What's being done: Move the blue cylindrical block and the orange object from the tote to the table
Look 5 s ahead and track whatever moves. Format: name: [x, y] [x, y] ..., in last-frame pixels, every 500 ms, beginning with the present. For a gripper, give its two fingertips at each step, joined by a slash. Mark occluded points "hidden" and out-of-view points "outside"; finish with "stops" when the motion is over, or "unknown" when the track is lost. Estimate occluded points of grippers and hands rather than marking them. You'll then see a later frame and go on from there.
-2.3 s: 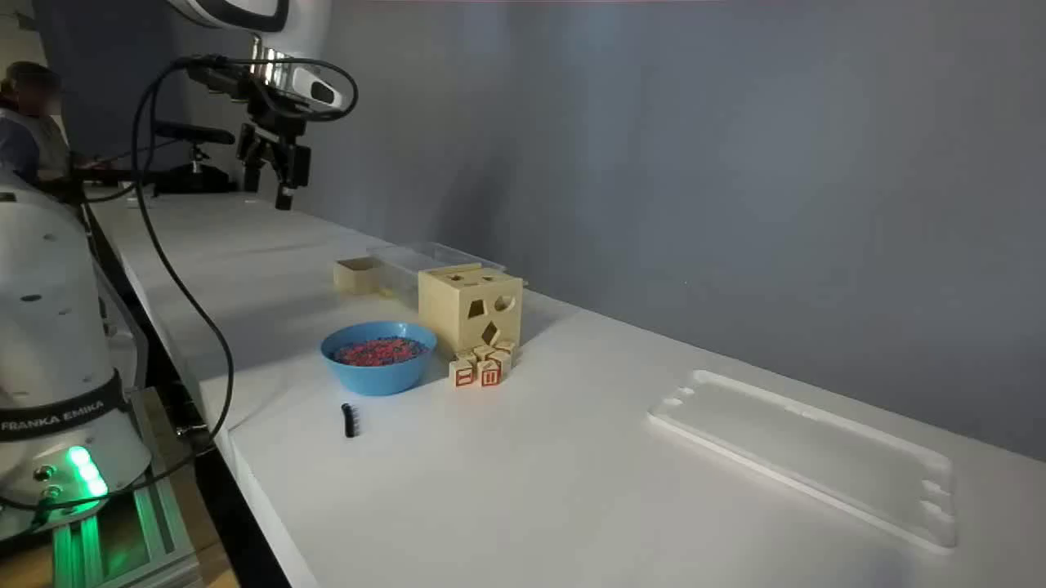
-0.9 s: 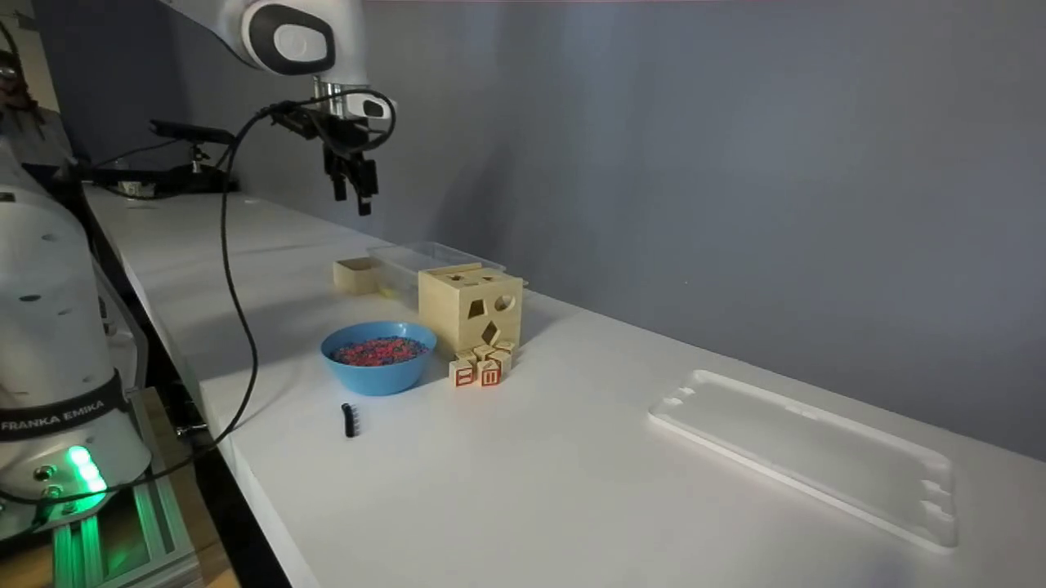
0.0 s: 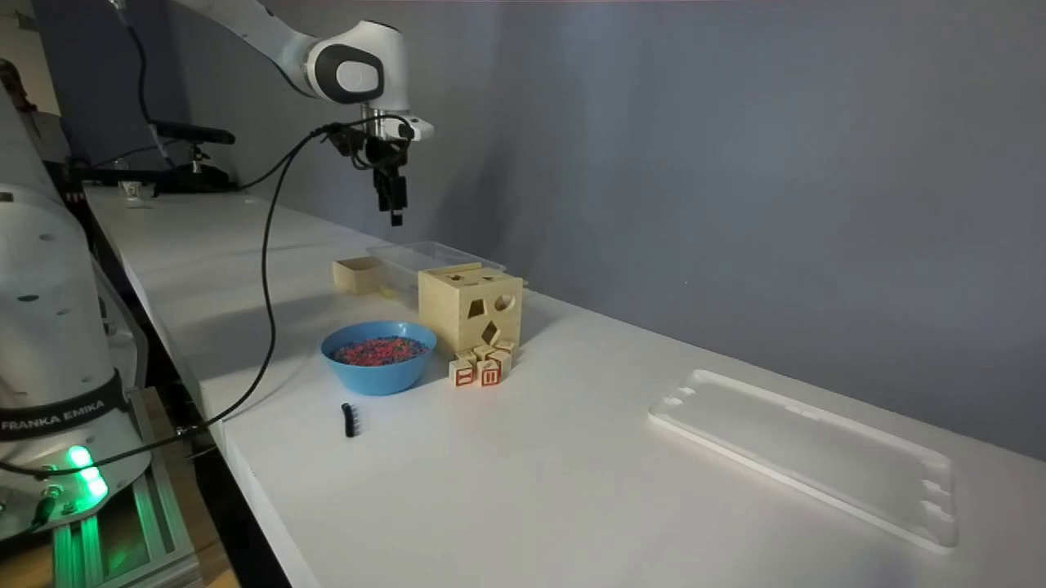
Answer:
gripper: [397, 225]/[386, 212] [409, 242]/[410, 230] [417, 270]/[420, 259] [406, 283]/[409, 274] [404, 293]/[407, 284] [404, 300]/[406, 293] [410, 295]/[411, 292] [419, 271]/[419, 270] [424, 237]/[424, 237] [429, 247]/[429, 247] [427, 259]/[427, 258]

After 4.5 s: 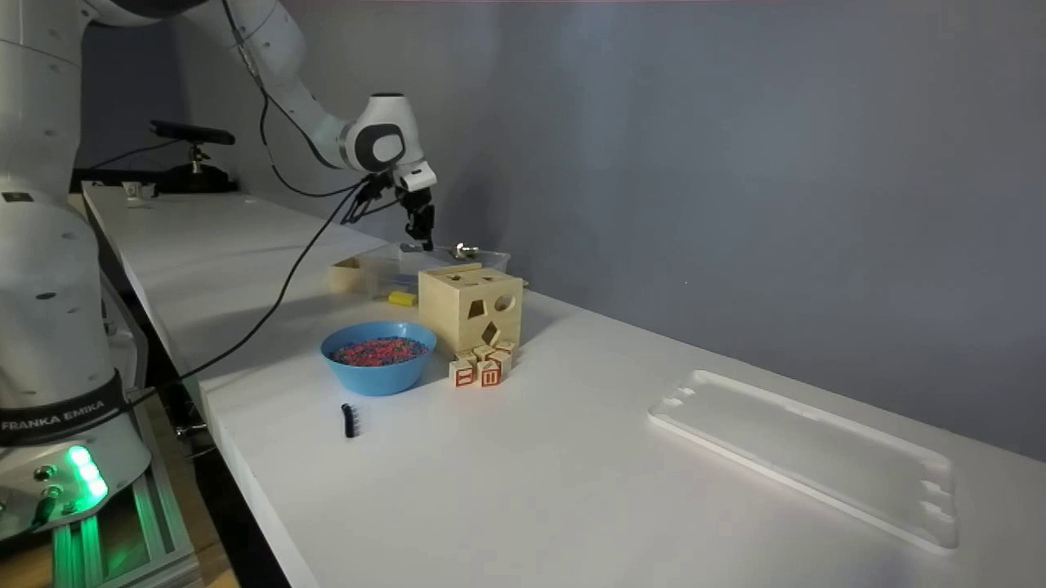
gripper: [428, 249]/[429, 248] [426, 260]/[427, 259] [415, 260]/[419, 248] [409, 251]/[415, 235] [411, 260]/[419, 244] [408, 281]/[423, 266] [419, 288]/[431, 274] [427, 280]/[432, 274] [429, 270]/[430, 269] [421, 263]/[423, 259] [422, 283]/[432, 269]

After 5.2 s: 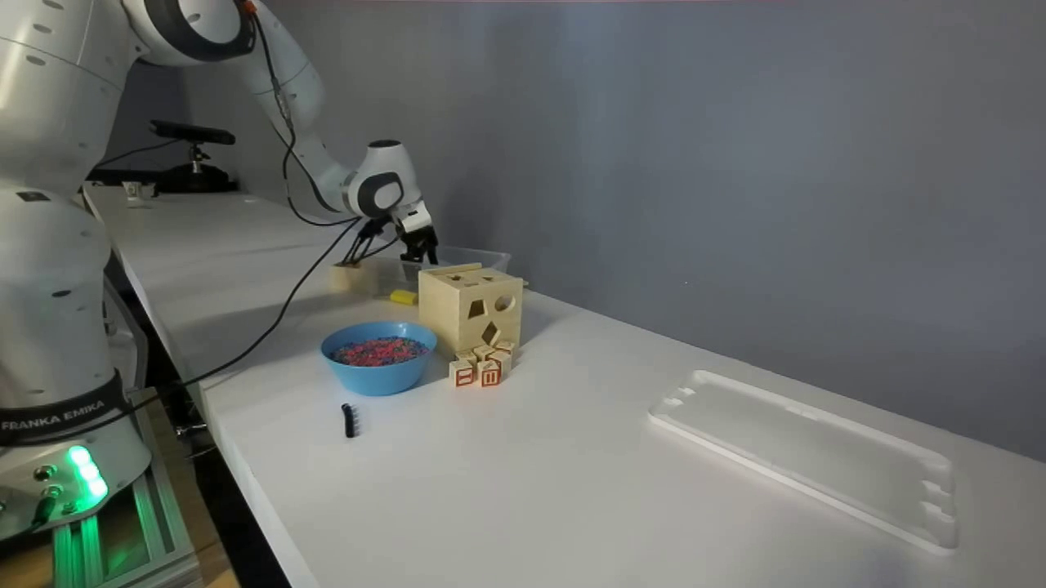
gripper: [421, 282]/[433, 264] [426, 294]/[437, 277] [426, 295]/[438, 277] [418, 283]/[432, 267] [415, 290]/[429, 277] [407, 290]/[421, 278] [415, 298]/[427, 287] [420, 293]/[431, 284] [416, 281]/[425, 273] [404, 259]/[413, 251] [409, 262]/[422, 255]

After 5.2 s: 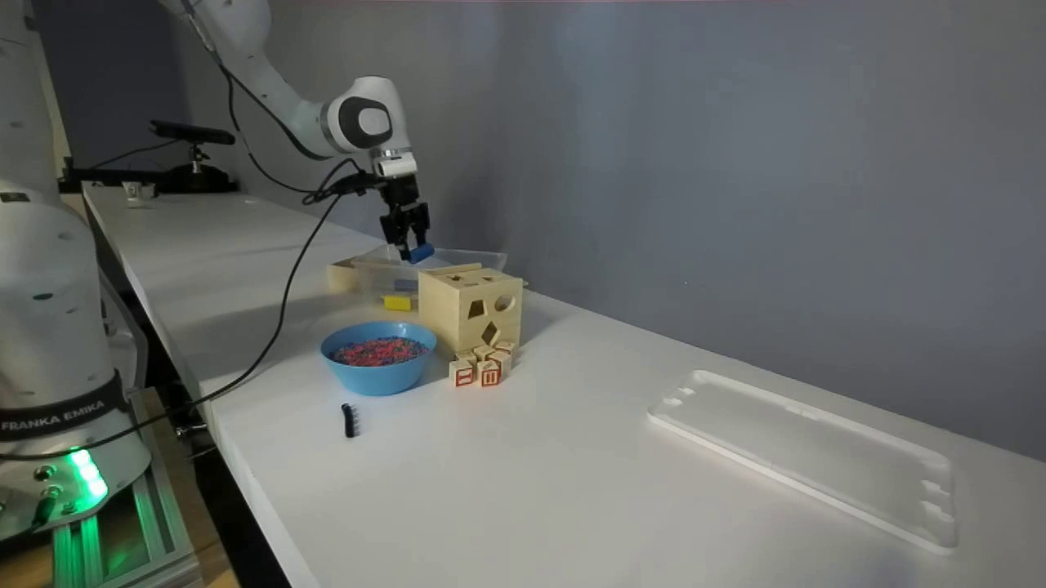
blue cylindrical block: [420, 253] [408, 256] [401, 312] hidden hidden hidden hidden hidden hidden hidden hidden
gripper: [408, 258]/[423, 250] [393, 261]/[414, 252] [383, 296]/[411, 289] [390, 283]/[419, 267] [390, 252]/[412, 234] [412, 253]/[433, 235] [425, 285]/[446, 270] [427, 289]/[441, 281] [427, 278]/[440, 270] [430, 259]/[445, 250] [402, 262]/[420, 253]

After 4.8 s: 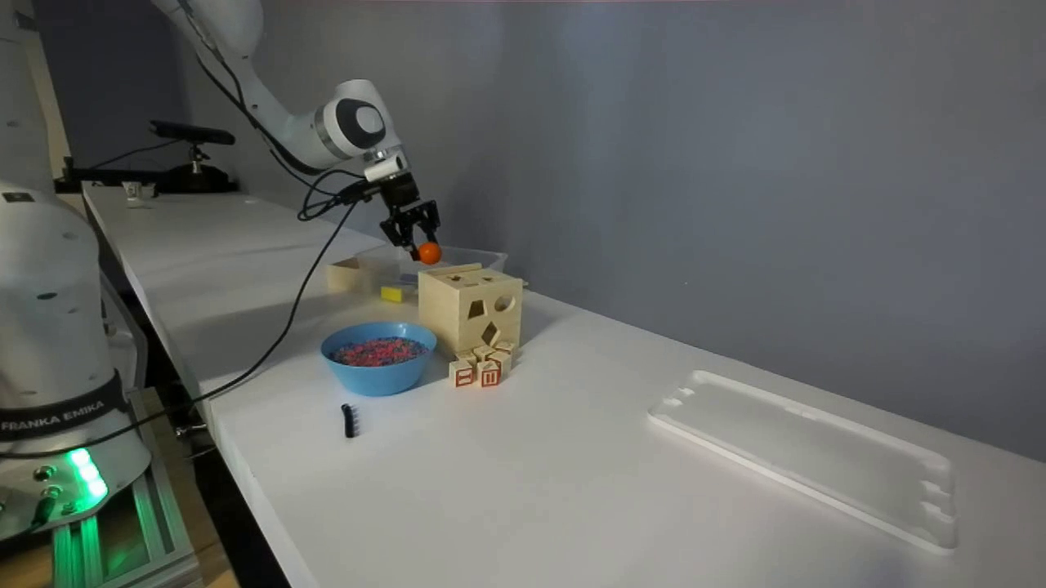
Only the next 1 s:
orange ball: [430, 253] [400, 280] [413, 314]
gripper: [419, 258]/[436, 249] [387, 283]/[407, 276] [396, 311]/[422, 298]

